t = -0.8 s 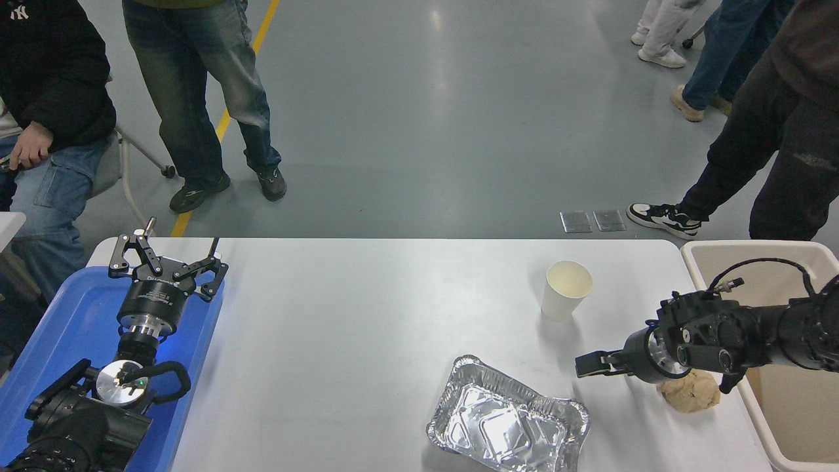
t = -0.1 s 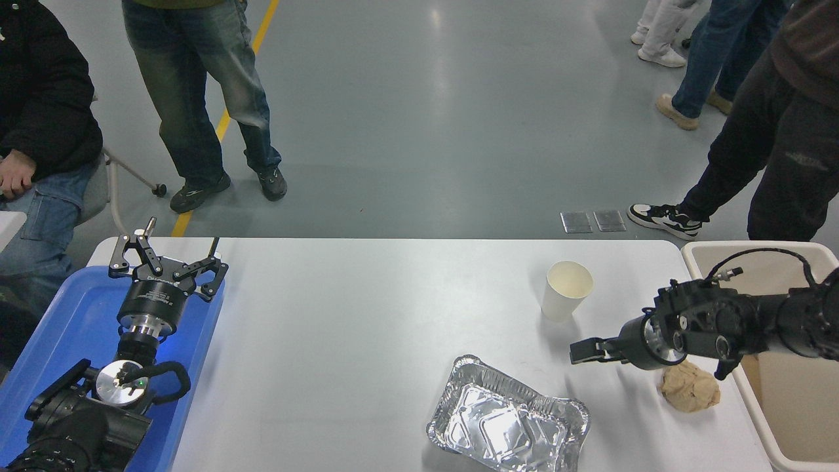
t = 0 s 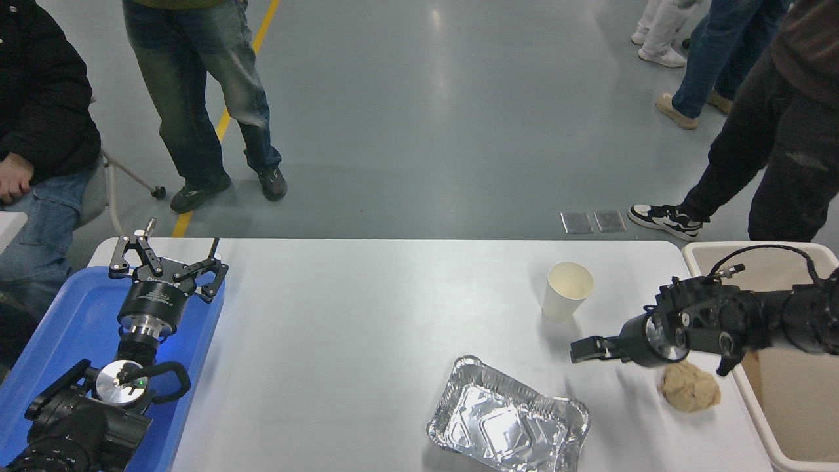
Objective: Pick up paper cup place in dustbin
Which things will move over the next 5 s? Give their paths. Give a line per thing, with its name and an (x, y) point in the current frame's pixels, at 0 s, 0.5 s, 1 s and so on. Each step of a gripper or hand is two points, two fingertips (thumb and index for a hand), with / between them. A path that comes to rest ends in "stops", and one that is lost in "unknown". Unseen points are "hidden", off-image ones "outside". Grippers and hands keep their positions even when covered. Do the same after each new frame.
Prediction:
white paper cup: (565, 290) (565, 290) (565, 290) (565, 290) (565, 290) (565, 290) (565, 290) (569, 280) (578, 242) (598, 191) (695, 194)
person's hand: (0, 185)/(4, 199) (0, 192)/(2, 205) (0, 190)/(2, 203) (4, 174)/(6, 187) (10, 165)/(12, 177) stops
robot's right gripper: (583, 347)/(629, 348) (615, 257)/(667, 264) (571, 223)/(629, 232) (573, 273)/(633, 286) (580, 253)/(632, 255) (562, 270)/(608, 271) (581, 290)/(594, 290) (586, 285)/(586, 285) (600, 247)/(600, 247) (621, 185)/(621, 185) (722, 168)/(722, 168)

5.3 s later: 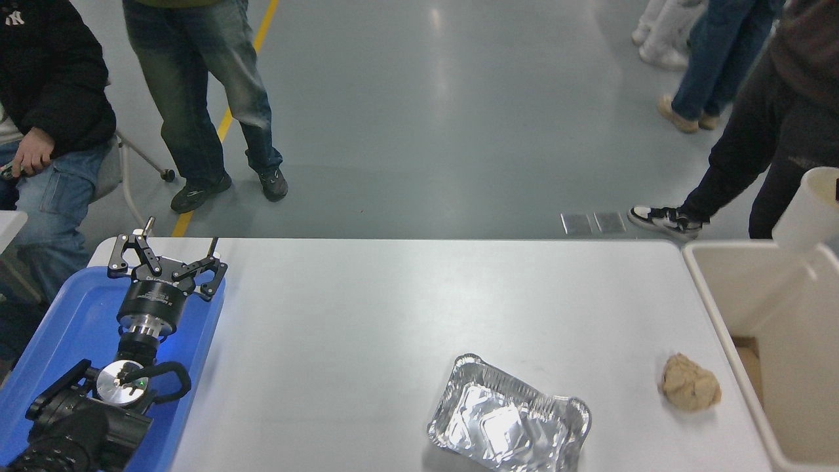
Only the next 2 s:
white paper cup: (810, 208) (806, 299) (792, 346) (750, 376) hidden
robot's right gripper: outside (837, 302)/(837, 302) (794, 342)/outside (792, 307)/outside (688, 224)/(748, 226)

